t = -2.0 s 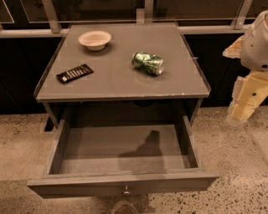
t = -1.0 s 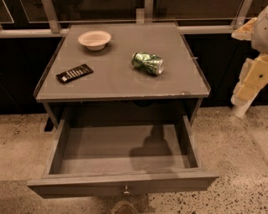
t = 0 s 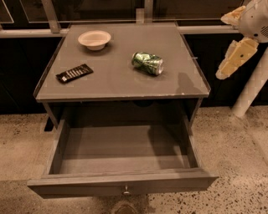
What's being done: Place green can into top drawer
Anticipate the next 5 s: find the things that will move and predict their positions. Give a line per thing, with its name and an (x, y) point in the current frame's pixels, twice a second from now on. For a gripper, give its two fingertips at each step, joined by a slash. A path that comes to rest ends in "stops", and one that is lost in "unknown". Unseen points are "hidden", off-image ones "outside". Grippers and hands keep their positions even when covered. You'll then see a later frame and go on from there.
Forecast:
robot gripper with yellow fingers: (220, 76)/(222, 19) (207, 74)/(208, 22) (194, 72)/(194, 24) (183, 70)/(183, 26) (177, 70)/(178, 27) (172, 70)/(174, 28) (167, 69)/(175, 29) (161, 71)/(169, 35) (155, 73)/(163, 41) (150, 74)/(159, 45) (149, 72)/(156, 48)

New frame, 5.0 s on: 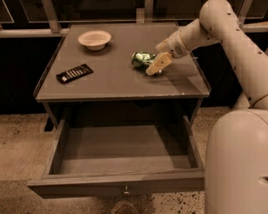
green can: (147, 63) (148, 60) (147, 60) (149, 62) (157, 66) (160, 77) (157, 94) (150, 103) (147, 105) (141, 122) (139, 136)
robot gripper with yellow fingers: (149, 72)/(156, 48) (149, 68)/(153, 52) (149, 67)/(152, 52) (152, 69)/(155, 53) (162, 74)/(164, 56) (165, 86)/(167, 68) (162, 103)/(165, 84) (156, 113)/(158, 92) (153, 114)/(155, 94) (149, 131)/(148, 111) (145, 145)/(147, 125)

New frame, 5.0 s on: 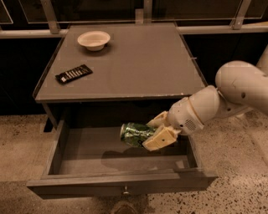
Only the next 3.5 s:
green can: (139, 136) (142, 135) (144, 129) (147, 129) (150, 140) (151, 145) (152, 148) (152, 148)
robot gripper with yellow fingers: (145, 145)/(147, 125) (146, 145)/(150, 126) (146, 139)/(153, 122) (148, 139)/(155, 123) (149, 150)/(158, 135) (151, 156)/(160, 141) (150, 158)/(160, 144) (150, 158)/(160, 144)

